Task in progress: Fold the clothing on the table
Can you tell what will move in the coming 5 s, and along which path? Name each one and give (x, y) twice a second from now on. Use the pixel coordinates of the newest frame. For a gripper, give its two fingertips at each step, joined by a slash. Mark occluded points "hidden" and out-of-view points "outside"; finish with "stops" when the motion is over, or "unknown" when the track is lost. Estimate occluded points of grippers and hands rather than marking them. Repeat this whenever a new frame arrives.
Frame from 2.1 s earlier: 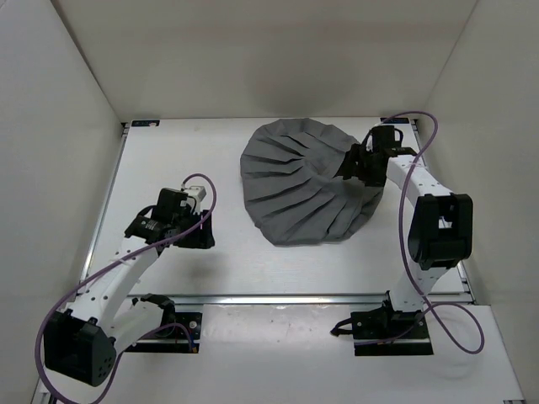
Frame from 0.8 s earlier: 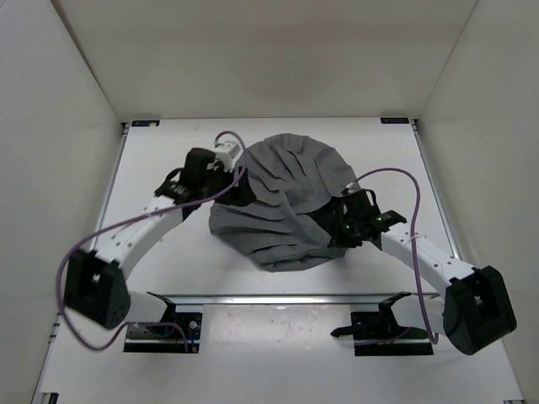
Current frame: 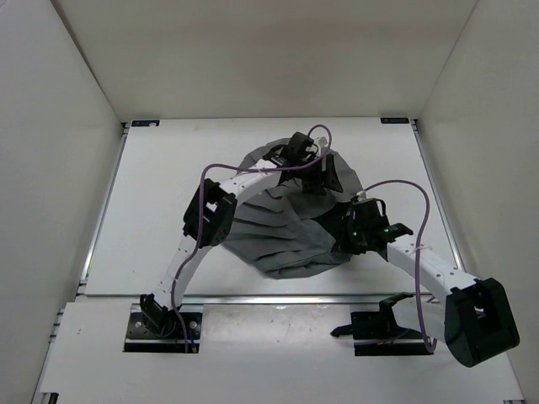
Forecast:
grey pleated skirt: (289, 210) (293, 210) (287, 210) (274, 183) (272, 160) (270, 161) (269, 161) (268, 169) (268, 176) stops
robot's left gripper: (327, 194)/(344, 190) (342, 202)/(342, 202) (312, 186)/(312, 186) (248, 128)/(248, 128) (190, 128)/(190, 128) (203, 139)/(203, 139) (200, 115)/(200, 115) (218, 245)/(228, 233) (220, 246)/(232, 234) (228, 227)/(234, 221) (234, 226)/(234, 226)
robot's right gripper: (333, 248)/(333, 248) (335, 247)/(335, 247) (334, 241)/(334, 241) (347, 179)/(347, 179) (363, 146)/(363, 146) (352, 140)/(352, 140) (351, 115)/(351, 115) (333, 233)/(345, 231) (326, 232)/(337, 233) (328, 225)/(339, 227) (324, 224)/(331, 227)

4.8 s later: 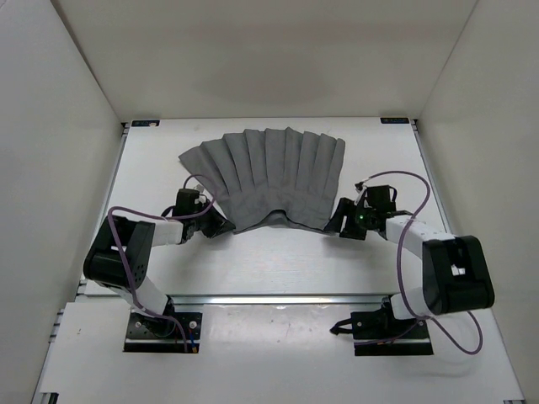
grey pleated skirt: (269, 177) (267, 181) (268, 203) (271, 215) (273, 222) (270, 215) (270, 215) (273, 215) (277, 214) (273, 208) (259, 213)
robot's left gripper: (235, 225)/(235, 225) (229, 230)/(229, 230) (220, 246)/(220, 246) (216, 260)/(216, 260) (216, 222)/(216, 222) (213, 188)/(221, 176) (210, 236)/(222, 227) (204, 254)/(217, 244) (215, 244)/(215, 244) (236, 243)/(236, 243) (237, 240)/(237, 240)
robot's right gripper: (326, 229)/(337, 232) (326, 229)/(326, 229) (335, 239)/(335, 239) (339, 268)/(339, 268) (340, 223)/(340, 223) (329, 186)/(334, 189) (340, 222)/(351, 228) (334, 235)/(342, 242) (345, 232)/(346, 232) (340, 189)/(340, 189) (261, 214)/(262, 214)

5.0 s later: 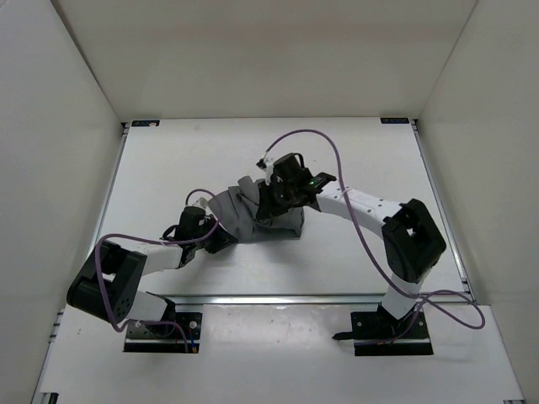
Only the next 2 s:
robot's left gripper: (237, 240)/(237, 240) (235, 240)/(235, 240) (226, 242)/(232, 237) (201, 240)/(218, 226) (195, 234)/(220, 230)
robot's right gripper: (259, 216)/(259, 216) (237, 224)/(238, 224) (229, 237)/(234, 231) (263, 207)/(270, 198) (281, 193)/(295, 188)

